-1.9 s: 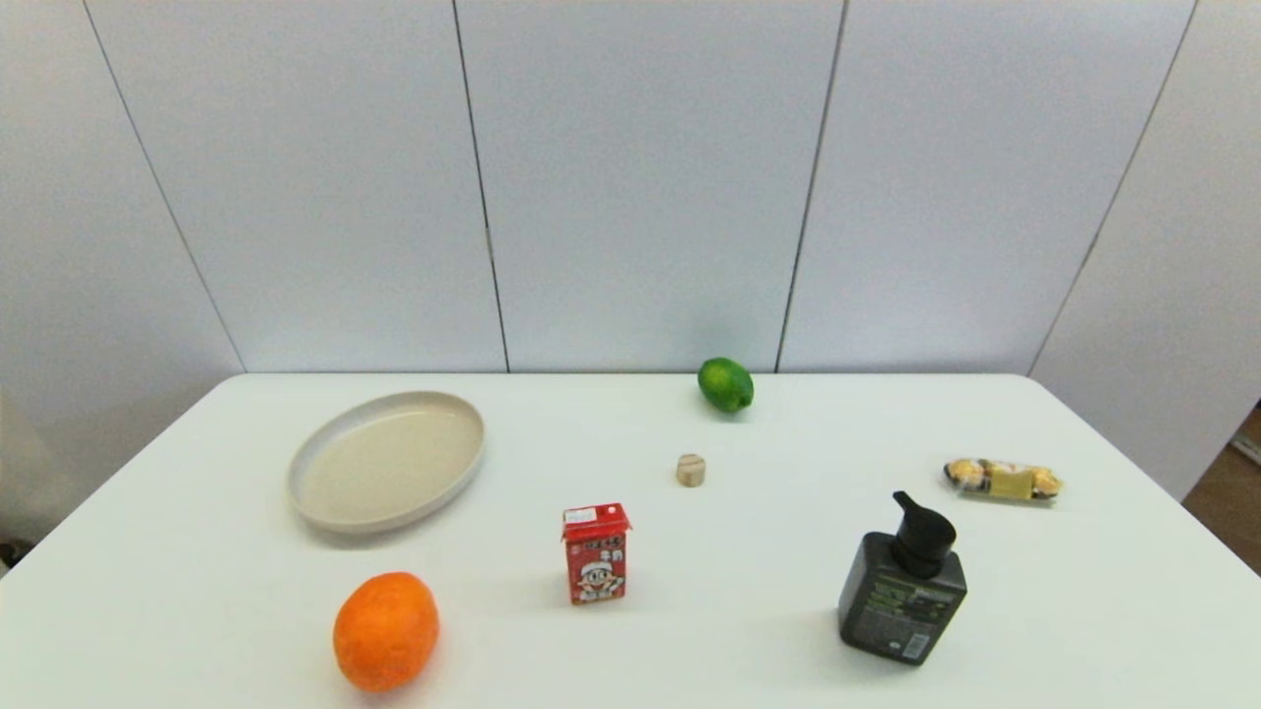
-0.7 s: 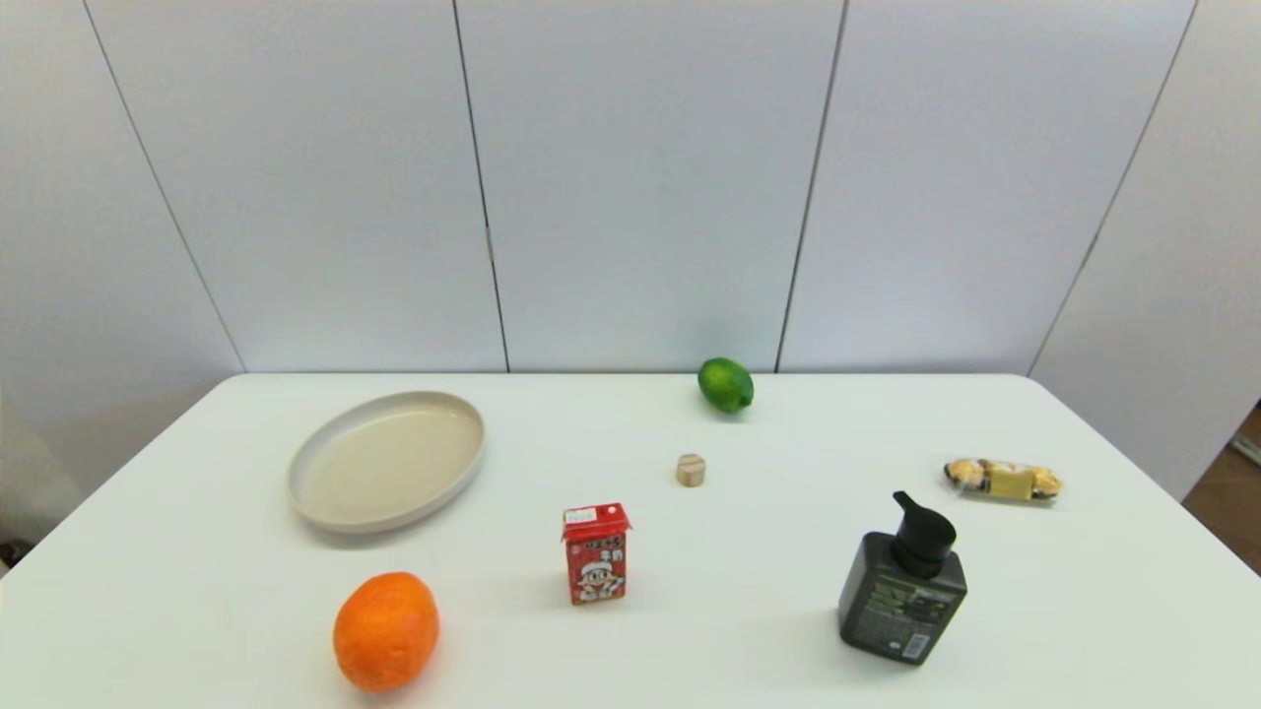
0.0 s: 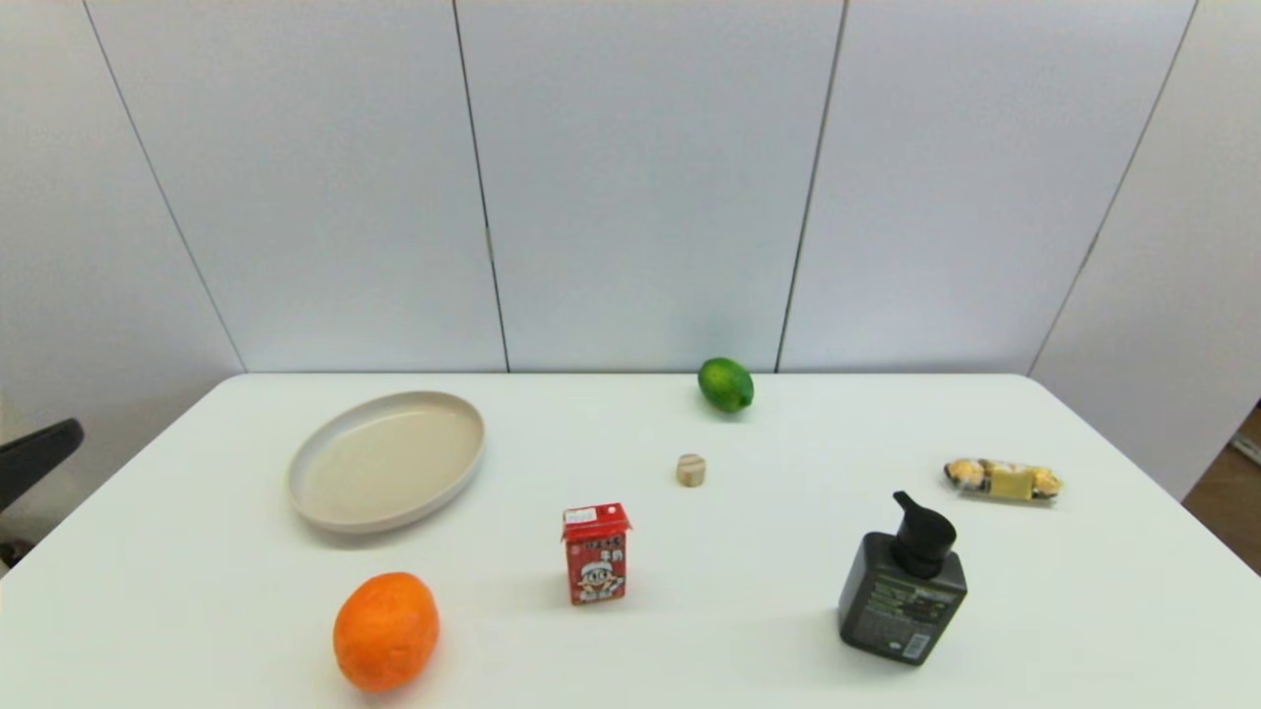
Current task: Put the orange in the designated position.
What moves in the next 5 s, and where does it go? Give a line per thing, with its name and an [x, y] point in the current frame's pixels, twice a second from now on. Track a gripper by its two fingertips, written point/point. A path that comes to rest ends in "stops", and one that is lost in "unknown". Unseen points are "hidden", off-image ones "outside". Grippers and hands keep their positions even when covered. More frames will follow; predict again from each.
orange: [386, 632] [386, 632] [386, 632] [386, 632] [386, 632] [386, 632] [386, 632] [390, 634] [401, 578] [374, 417] [291, 337]
robot's left gripper: outside/[91, 431] [246, 500]/[249, 501] [302, 531]/[304, 532] [299, 528]/[316, 535] [283, 547]/[347, 577] [304, 595]/[383, 639] [348, 600]/[430, 644] [370, 609]/[452, 655] [388, 595]/[445, 626] [370, 384]/[429, 397] [266, 313]/[328, 322]

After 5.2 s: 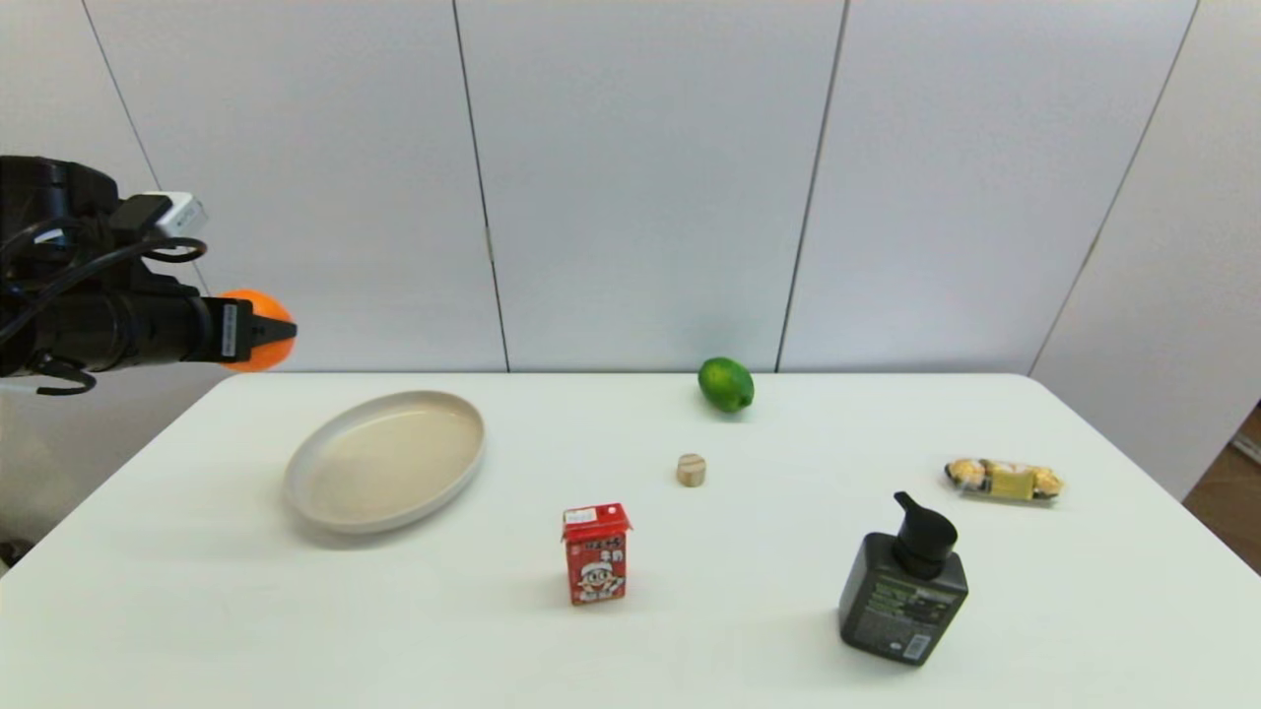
orange: [252, 331] [232, 370] [242, 414] [244, 431] stops
robot's left gripper: [232, 324]/[295, 329] [212, 364]/[271, 364] [231, 411]/[287, 409] [223, 416]/[294, 413] [181, 266]/[269, 268] [218, 119]/[319, 123] [111, 84]/[239, 85] outside outside outside outside

